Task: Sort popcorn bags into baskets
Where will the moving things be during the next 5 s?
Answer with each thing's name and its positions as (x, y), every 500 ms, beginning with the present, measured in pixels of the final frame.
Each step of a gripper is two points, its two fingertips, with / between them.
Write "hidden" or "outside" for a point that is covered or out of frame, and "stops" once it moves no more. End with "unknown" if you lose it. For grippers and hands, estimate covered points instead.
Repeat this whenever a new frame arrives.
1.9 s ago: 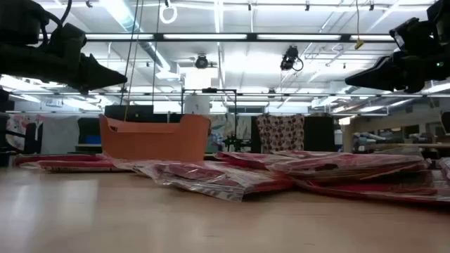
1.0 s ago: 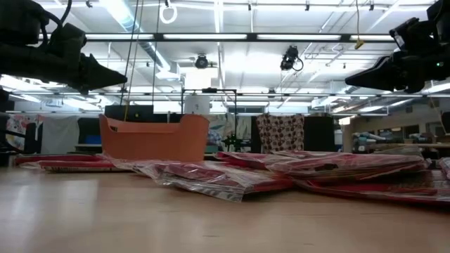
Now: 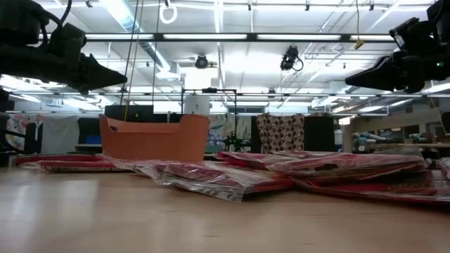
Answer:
robot's left gripper: (127, 80)/(127, 80) (128, 69)/(128, 68) (127, 60)/(127, 59) (127, 27)/(127, 26) (156, 15)/(156, 12) (153, 42)/(156, 27) (152, 62)/(156, 49) (129, 69)/(127, 59) (84, 103)/(75, 102) (83, 118)/(68, 123) (72, 143)/(56, 152)
robot's right gripper: (345, 83)/(345, 82) (345, 83)/(345, 82) (345, 83)/(345, 82) (345, 80)/(344, 76) (349, 32)/(349, 38) (349, 38)/(349, 46) (350, 22)/(347, 32) (347, 3)/(344, 12) outside/(319, 7) (309, 6)/(308, 13) (308, 7)/(307, 14)

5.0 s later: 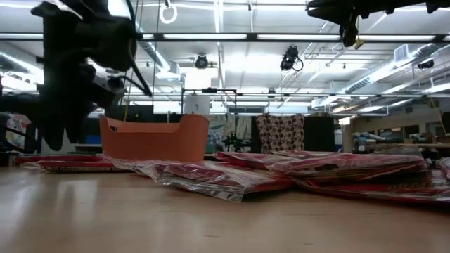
red popcorn bag: (62, 160) (60, 161) (59, 161) (68, 147) (94, 116) (139, 91) (154, 118) hidden hidden hidden hidden
robot's left gripper: (72, 143)/(56, 152) (61, 158)/(43, 169) (52, 166)/(47, 169) (56, 144)/(56, 144) (82, 99)/(82, 99) (131, 72)/(131, 72) (155, 108)/(155, 108) (156, 126)/(155, 128) (159, 109)/(155, 102) (129, 130)/(119, 127) (122, 151)/(116, 158)
robot's right gripper: (308, 7)/(307, 14) (308, 6)/(307, 14) (307, 3)/(307, 11) (308, 1)/(307, 9) (308, 1)/(307, 9) (308, 1)/(307, 9) (308, 5)/(307, 12) (307, 8)/(307, 15) (307, 5)/(307, 13) (309, 0)/(308, 8) outside/(309, 4)

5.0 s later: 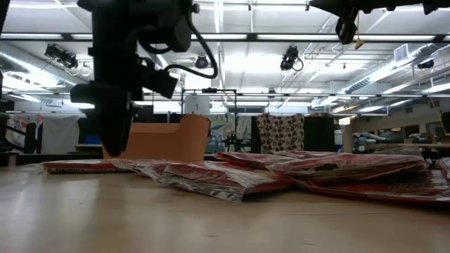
red popcorn bag: (89, 167) (93, 166) (96, 160) (121, 106) (142, 102) (157, 126) hidden hidden hidden hidden hidden
red popcorn bag: (170, 169) (170, 169) (170, 169) (170, 169) (170, 169) (170, 169) (170, 169) (170, 169) (170, 169) (172, 169) (176, 150)
red popcorn bag: (221, 181) (221, 181) (221, 181) (221, 181) (221, 181) (221, 181) (221, 181) (221, 181) (221, 181) (221, 181) (241, 187)
red popcorn bag: (348, 167) (348, 167) (348, 167) (348, 167) (348, 167) (348, 167) (348, 167) (348, 167) (348, 167) (348, 167) (375, 169)
robot's left gripper: (122, 151)/(116, 158) (124, 159)/(119, 169) (112, 163)/(111, 163) (128, 89)/(128, 89) (159, 84)/(159, 84) (164, 123)/(164, 123) (168, 99)/(169, 92) (171, 138)/(181, 128) (167, 162)/(179, 155) (181, 174)/(192, 167) (187, 136)/(188, 134)
robot's right gripper: outside/(309, 4) outside/(309, 4) outside/(309, 4) (312, 1)/(310, 9) (308, 7)/(307, 15) (304, 14)/(304, 22) (304, 14)/(304, 21) (308, 3)/(307, 12) outside/(309, 5) stops

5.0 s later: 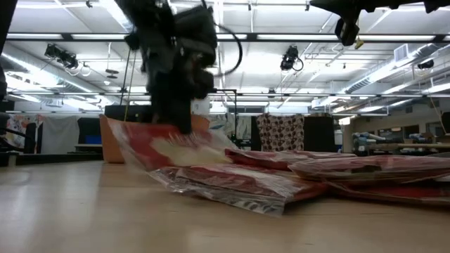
red popcorn bag: (176, 150) (163, 112) (156, 96) (146, 121) hidden hidden hidden hidden hidden hidden hidden
robot's left gripper: (187, 136)/(188, 134) (159, 74)/(159, 73) (160, 85)/(160, 85) (153, 111)/(152, 111) (159, 109)/(156, 111) (184, 86)/(182, 81) (204, 80)/(206, 72) (203, 76)/(208, 66) (201, 47)/(205, 37) (215, 17)/(219, 8) (210, 21)/(213, 12)
robot's right gripper: outside/(310, 3) outside/(309, 6) (308, 3)/(307, 12) (305, 15)/(306, 22) (305, 15)/(306, 22) (307, 8)/(306, 16) (310, 12)/(308, 21) (369, 102)/(362, 105) (375, 145)/(355, 142) (371, 175)/(352, 167) (352, 168)/(346, 165)

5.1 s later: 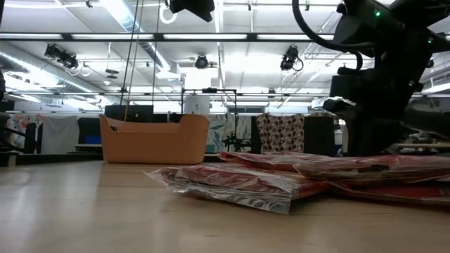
red popcorn bag: (330, 160) (331, 146) (331, 156) (330, 161) (331, 161) (333, 161) (334, 154) (334, 135) (335, 116) (318, 99) (298, 82)
red popcorn bag: (380, 169) (380, 170) (380, 168) (381, 169) (383, 169) (385, 168) (387, 168) (389, 169) stops
robot's left gripper: (209, 21)/(213, 13) (209, 21)/(213, 12) (234, 46)/(238, 32) (243, 75)/(250, 64) (242, 76)/(250, 62) (239, 77)/(248, 60) (239, 77)/(248, 60) (244, 72)/(255, 55) (254, 57)/(258, 42) (261, 49)/(262, 33) (260, 51)/(263, 37)
robot's right gripper: (351, 168)/(349, 167) (352, 153)/(351, 153) (342, 122)/(342, 122) (341, 121)/(338, 121) (358, 160)/(340, 156) (352, 166)/(337, 157) (352, 175)/(341, 168) (354, 161)/(353, 160) (347, 99)/(346, 99) (326, 62)/(326, 63) (296, 32)/(295, 33)

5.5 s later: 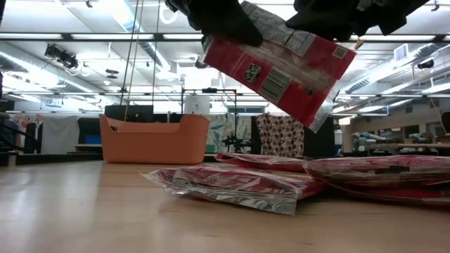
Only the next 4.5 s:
red popcorn bag: (278, 65) (229, 46) (199, 59) (184, 86) (163, 104) (151, 115) hidden hidden hidden hidden
robot's left gripper: (261, 44)/(261, 42) (214, 30)/(214, 29) (190, 56)/(190, 55) (176, 84)/(176, 83) (160, 105)/(160, 105) (151, 116)/(151, 118) (138, 110)/(140, 112) (160, 80)/(164, 70) (163, 73)/(167, 57) (197, 125)/(211, 107)
robot's right gripper: (287, 26)/(283, 37) (288, 7)/(286, 21) (293, 21)/(291, 35) (297, 28)/(296, 43) (292, 41)/(295, 51) (291, 42)/(295, 52) (292, 39)/(294, 50) (315, 77)/(311, 86) (318, 108)/(313, 115) (327, 81)/(322, 91)

